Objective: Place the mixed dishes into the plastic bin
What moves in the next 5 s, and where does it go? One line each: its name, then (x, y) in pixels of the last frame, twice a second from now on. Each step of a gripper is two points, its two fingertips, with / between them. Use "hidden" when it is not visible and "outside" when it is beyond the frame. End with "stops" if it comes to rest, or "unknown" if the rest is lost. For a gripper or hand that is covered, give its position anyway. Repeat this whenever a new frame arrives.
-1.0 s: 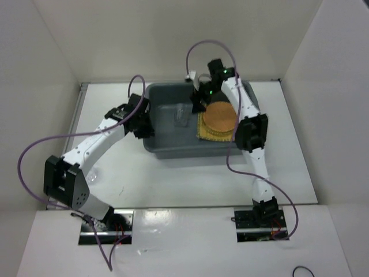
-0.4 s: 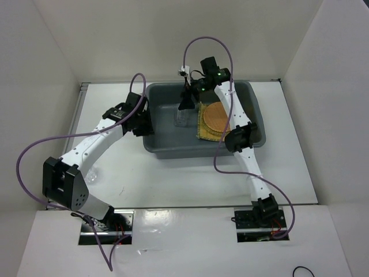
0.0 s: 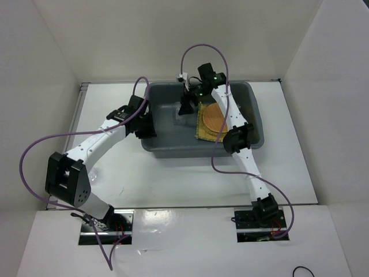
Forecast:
clear plastic cup: (180, 114) (180, 112) (179, 112) (178, 113) (180, 115) (183, 116) (178, 117) (178, 117) (183, 118) (185, 117) (192, 104)
robot's left gripper: (150, 136)/(155, 135) (153, 136)/(157, 135) (154, 137)/(159, 136) (154, 141)/(158, 139) (155, 141)/(159, 139) (155, 140)/(160, 139) (154, 141)/(159, 140) (156, 144)/(161, 142) (156, 145)/(161, 143) (163, 144)/(169, 142) (166, 140)/(175, 138)
robot's right gripper: (178, 115)/(180, 104) (180, 115)/(183, 104) (177, 112)/(180, 98) (170, 116)/(173, 101) (178, 113)/(178, 113) (186, 110)/(193, 98) (193, 107)/(199, 96) (183, 112)/(187, 101) (182, 115)/(185, 103) (179, 124)/(180, 121) (188, 107)/(189, 105)

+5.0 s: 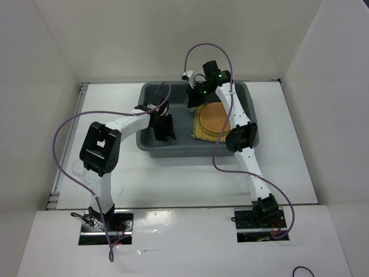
clear plastic cup: (85, 171) hidden (87, 172) (87, 172) (87, 172) (87, 172) (91, 162) (109, 115) (153, 114) (173, 122) (178, 122)
robot's left gripper: (167, 141)/(175, 138) (155, 123)/(172, 118) (133, 126)/(153, 119) (107, 153)/(129, 147) (93, 162)/(111, 150) (88, 164)/(104, 151) (94, 163)/(102, 158) (101, 122)/(101, 122) (172, 111)/(172, 111) (179, 123)/(179, 123) (175, 119)/(190, 120)
robot's right gripper: (187, 108)/(188, 106) (184, 113)/(185, 111) (182, 117)/(184, 109) (184, 90)/(194, 77) (226, 80)/(239, 71) (234, 131)/(246, 124) (232, 138)/(247, 131) (232, 136)/(247, 130) (249, 108)/(249, 108) (259, 125)/(259, 125) (249, 133)/(258, 131)

